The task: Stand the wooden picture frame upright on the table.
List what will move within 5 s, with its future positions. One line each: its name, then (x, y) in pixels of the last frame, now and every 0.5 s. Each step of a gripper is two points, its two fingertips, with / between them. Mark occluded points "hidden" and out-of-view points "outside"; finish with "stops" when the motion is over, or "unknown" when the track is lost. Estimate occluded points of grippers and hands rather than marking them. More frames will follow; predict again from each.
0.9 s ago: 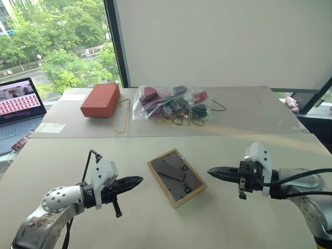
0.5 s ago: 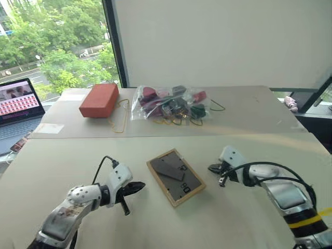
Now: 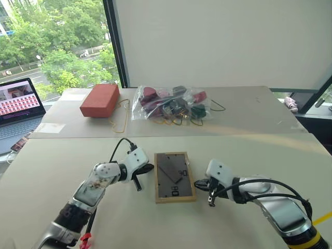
wooden picture frame: (174, 177) (167, 176) (170, 176) (169, 175) (168, 174) (167, 173) (167, 173) (168, 172) (169, 172) (168, 171) (166, 169)
left gripper: (154, 165)/(154, 167) (143, 163)/(143, 165) (146, 163)/(144, 178) (151, 166)/(148, 181) (156, 171)/(154, 182) (159, 174)/(157, 182) (159, 174)/(157, 182) (161, 173)/(158, 181) (162, 173)/(159, 181) (161, 172)/(158, 181) (159, 170)/(156, 180)
right gripper: (195, 183)/(195, 185) (200, 181)/(200, 183) (191, 180)/(191, 182) (191, 169)/(189, 172) (194, 152)/(190, 156) (179, 145)/(172, 152) (157, 163)/(153, 168) (181, 154)/(174, 160) (205, 144)/(196, 153) (186, 157)/(186, 179) (175, 168)/(177, 181)

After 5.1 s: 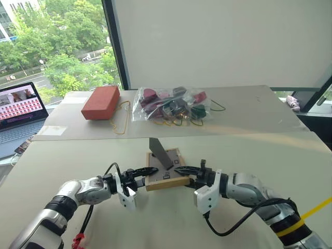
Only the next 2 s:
wooden picture frame: (166, 168) (182, 137) (179, 135) (177, 148) (177, 148)
left gripper: (158, 169)/(156, 180) (132, 150)/(142, 166) (132, 155)/(145, 169) (131, 157)/(146, 170) (130, 157)/(144, 171)
right gripper: (174, 170)/(176, 180) (182, 135)/(183, 144) (187, 128)/(185, 131) (188, 137)/(185, 142) (201, 130)/(197, 133)

